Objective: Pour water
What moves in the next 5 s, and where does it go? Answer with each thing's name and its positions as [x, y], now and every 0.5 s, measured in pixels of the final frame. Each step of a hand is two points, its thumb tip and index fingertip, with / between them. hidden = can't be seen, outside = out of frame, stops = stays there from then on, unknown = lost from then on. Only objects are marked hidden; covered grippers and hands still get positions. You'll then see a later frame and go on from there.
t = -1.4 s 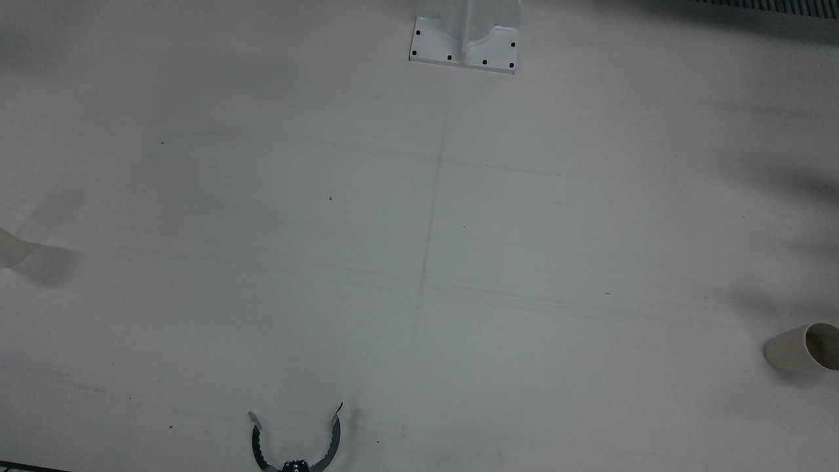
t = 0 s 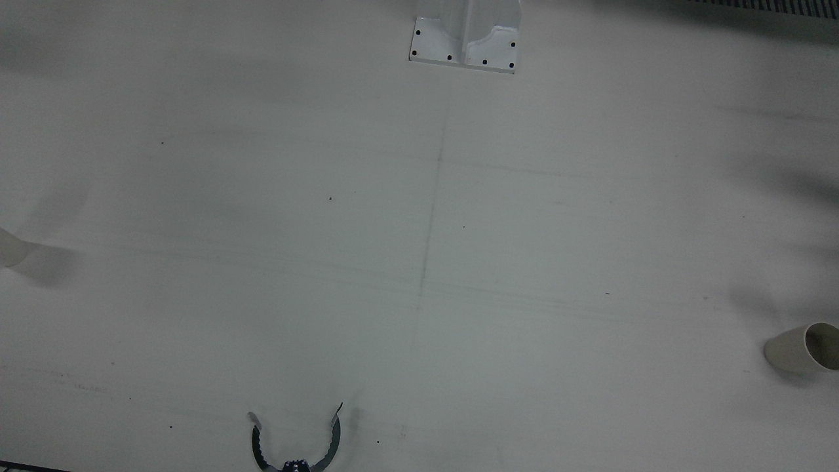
right robot hand: outside outside outside outside outside outside outside [800, 282]/[838, 382] [794, 289]/[837, 381] [786, 301]/[835, 380] [783, 303]/[835, 381]

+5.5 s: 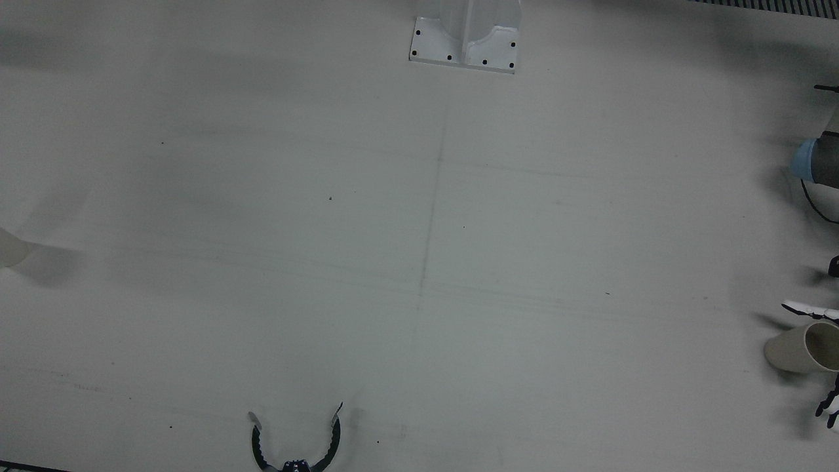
beige cup: [805, 349] [804, 347] [803, 344] [803, 344] [803, 344] [803, 344] [802, 344] [803, 331] [805, 322] stops
right robot hand: [783, 304]/[834, 382] [775, 305]/[815, 371] [767, 306]/[797, 360] [764, 308]/[793, 358] [765, 313]/[794, 358] [766, 320]/[794, 359] [767, 325]/[795, 358] [772, 311]/[798, 346] [773, 302]/[801, 337] stops

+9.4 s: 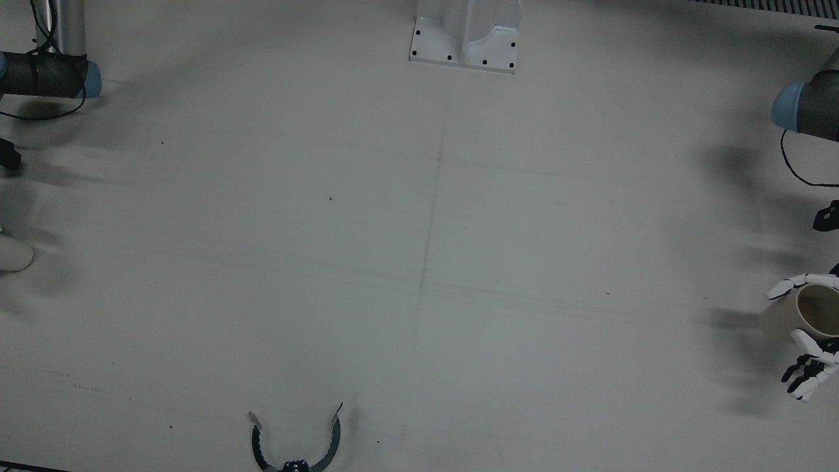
beige cup: [801, 315] [801, 315] [802, 316] [802, 316] [787, 317] [771, 318] [755, 320] [699, 307] [637, 293] [589, 280] [555, 269]
right robot hand: [768, 296]/[794, 332] [768, 297]/[794, 333] [768, 298]/[794, 333] [768, 299]/[794, 334] [752, 299]/[777, 335] [735, 300]/[757, 336] [718, 300]/[738, 337] [665, 286]/[679, 323] [606, 270]/[613, 307] [561, 257]/[563, 293] [529, 246]/[529, 281]

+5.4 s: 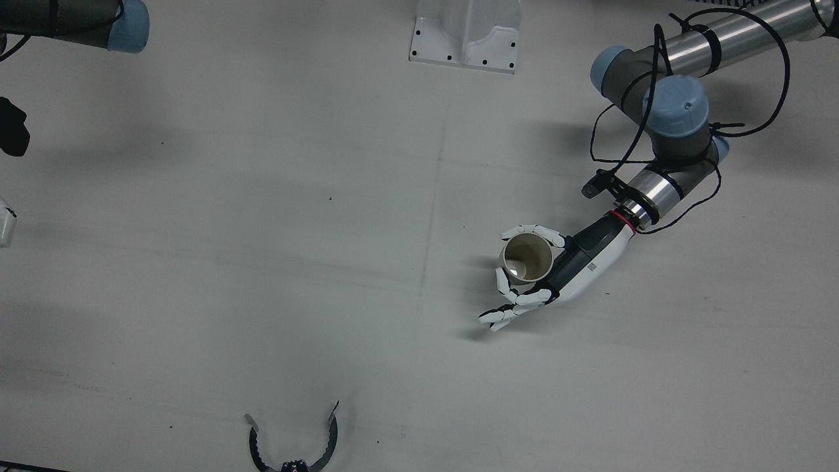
beige cup: [526, 260] [487, 252] [448, 245] [409, 238] [399, 236] [391, 235] [384, 233] [374, 229] [368, 226] [366, 224] [370, 215]
white paper cup: hidden hidden hidden [110, 173] [176, 170] [247, 167] [302, 170] [324, 178] [327, 181] [325, 181] [242, 170]
left robot hand: outside outside outside [128, 144]/[174, 194] [183, 148]/[227, 196] [241, 152]/[284, 197] [291, 161]/[327, 203] [315, 171]/[343, 215] [318, 174]/[344, 219] [316, 174]/[344, 219] [234, 152]/[274, 218]
right robot hand: [502, 237]/[499, 270] [465, 229]/[460, 263] [429, 221]/[420, 256] [392, 213]/[380, 248] [385, 211]/[370, 247] [381, 209]/[363, 246] [377, 206]/[354, 243] [369, 198]/[340, 237] [364, 194]/[334, 234] [361, 192]/[331, 232] [355, 185]/[334, 222]

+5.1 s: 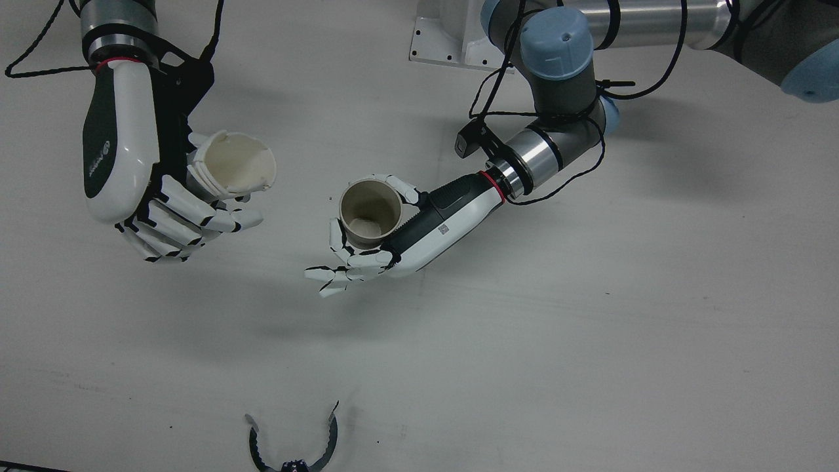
beige cup: [371, 214] [402, 216] [432, 219] [476, 231] [584, 290] [655, 324] [682, 340] [700, 359] [721, 364] [744, 362] [753, 363]
right robot hand: [354, 184]/[334, 220] [382, 188]/[366, 224] [409, 192]/[398, 228] [449, 205]/[443, 241] [546, 260]/[554, 303] [612, 292]/[625, 337] [640, 308]/[651, 352] [661, 328]/[671, 370] [684, 336]/[694, 376] [708, 339]/[719, 375] [718, 340]/[729, 375]

